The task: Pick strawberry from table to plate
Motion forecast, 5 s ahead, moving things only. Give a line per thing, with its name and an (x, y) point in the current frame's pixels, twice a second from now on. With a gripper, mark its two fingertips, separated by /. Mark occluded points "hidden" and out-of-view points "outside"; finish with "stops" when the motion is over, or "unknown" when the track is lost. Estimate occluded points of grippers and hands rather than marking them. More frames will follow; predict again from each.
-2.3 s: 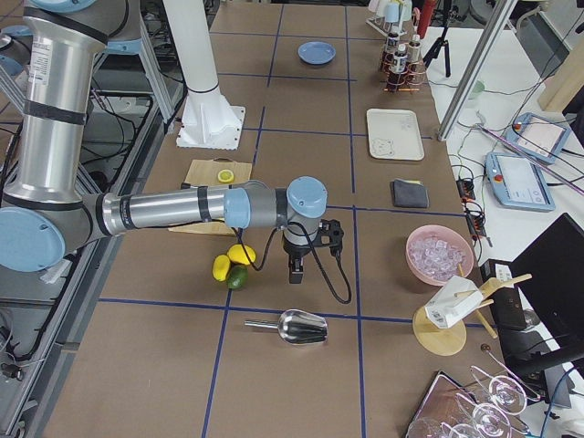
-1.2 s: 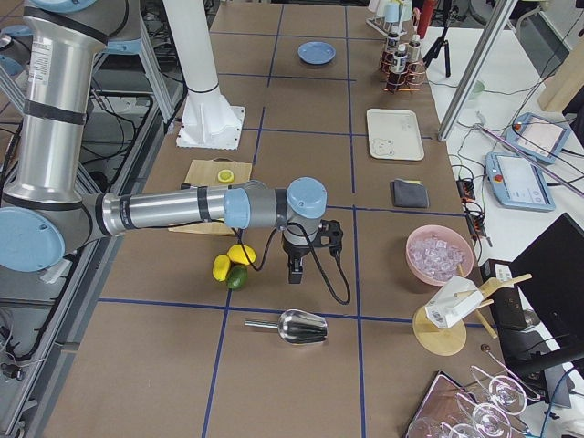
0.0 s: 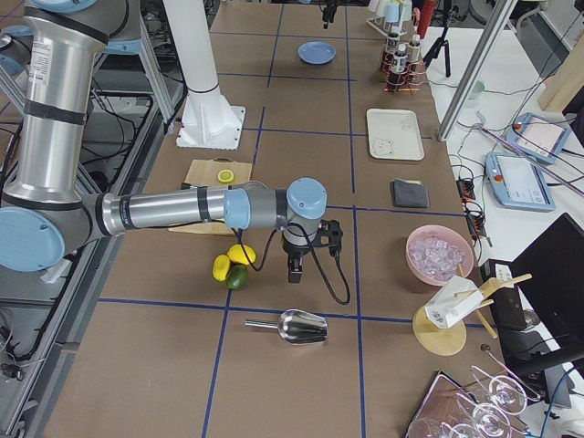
blue plate: (317, 53) (316, 54) (315, 55) (314, 58) (309, 81) (303, 104) (299, 123) (303, 125) stops
robot's left gripper: (328, 33)/(322, 39) (322, 43)/(317, 49) (320, 47)/(315, 52) (318, 50)/(318, 51) (320, 52)/(320, 52) (307, 85)/(307, 85) (292, 116)/(293, 116) (298, 118)/(298, 118) (298, 118)/(298, 118) (296, 113)/(299, 115) (297, 107)/(300, 109)
robot's right gripper: (291, 248)/(292, 277) (291, 248)/(292, 277) (291, 249)/(292, 278) (291, 248)/(292, 277) (291, 244)/(292, 273) (291, 243)/(292, 273) (291, 245)/(291, 274) (291, 244)/(291, 273) (291, 243)/(291, 273) (290, 235)/(291, 263) (292, 227)/(294, 253)

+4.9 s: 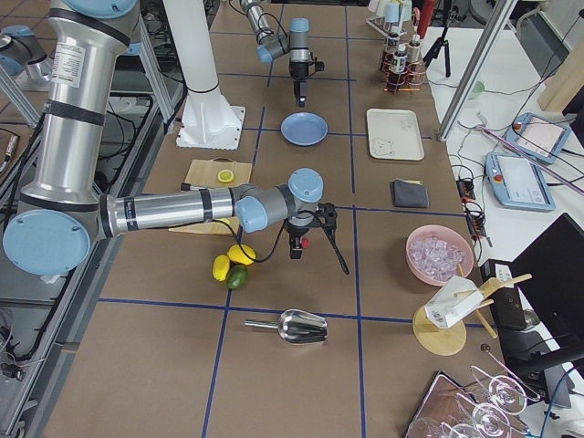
red strawberry: (304, 243) (304, 243) (304, 243) (304, 243) (304, 243) (304, 240) (304, 204) (298, 168) (294, 135) (299, 124) (302, 127)
robot's left gripper: (297, 108)/(300, 109) (297, 106)/(300, 107) (297, 105)/(300, 106) (296, 105)/(300, 106) (297, 105)/(300, 106) (297, 105)/(300, 106) (297, 104)/(300, 105) (300, 101)/(304, 102) (299, 94)/(302, 95) stops
robot's right gripper: (292, 229)/(293, 255) (296, 222)/(295, 244) (303, 225)/(302, 246) (305, 231)/(304, 251) (304, 232)/(303, 251) (303, 238)/(302, 246) (304, 199)/(303, 206) (294, 146)/(293, 152) (296, 124)/(294, 130) (300, 123)/(298, 129) (303, 126)/(302, 131)

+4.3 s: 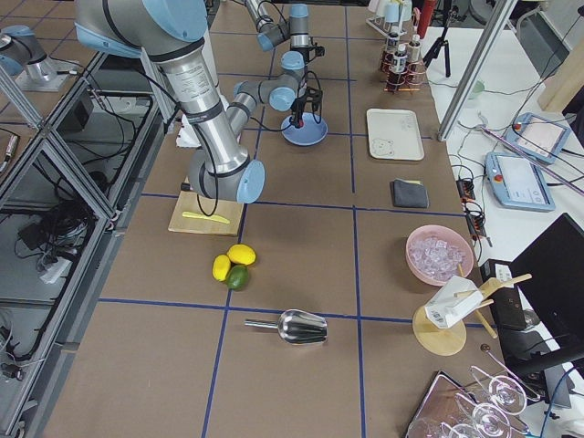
robot's left gripper: (299, 93)/(302, 94) (299, 93)/(302, 94) (299, 94)/(303, 95) (299, 94)/(303, 95) (299, 94)/(303, 95) (299, 94)/(303, 95) (299, 94)/(303, 95) (299, 94)/(303, 95) (299, 93)/(303, 94) (302, 87)/(305, 88) (309, 68)/(308, 71)
robot's right gripper: (299, 123)/(297, 128) (302, 124)/(301, 129) (305, 128)/(303, 133) (305, 129)/(303, 134) (305, 129)/(303, 134) (304, 129)/(302, 134) (304, 129)/(302, 134) (304, 126)/(301, 136) (304, 118)/(299, 133) (305, 116)/(299, 133) (309, 146)/(304, 166)

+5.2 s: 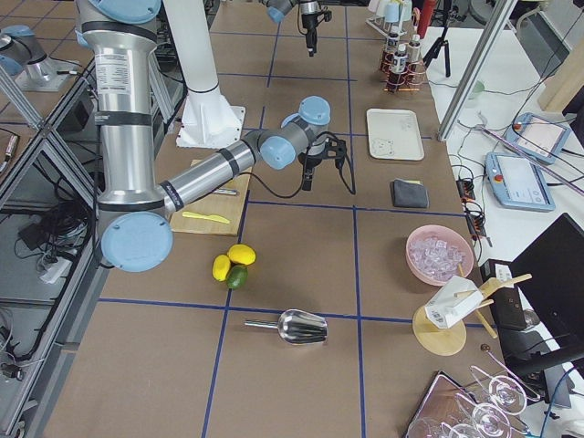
robot's left gripper: (313, 56)/(310, 59) (323, 24)/(317, 29) (320, 3)/(315, 8) outside/(312, 5) outside/(307, 6) outside/(308, 3) outside/(309, 1) outside/(318, 2) outside/(326, 1) outside/(327, 0) outside/(320, 0)
robot's right gripper: (309, 167)/(306, 188) (308, 212)/(311, 237) (307, 241)/(312, 268) (303, 248)/(310, 277) (302, 251)/(307, 280) (301, 251)/(307, 281) (300, 252)/(306, 282) (299, 254)/(305, 284) (299, 256)/(304, 286) (297, 256)/(303, 287) (295, 258)/(300, 288)

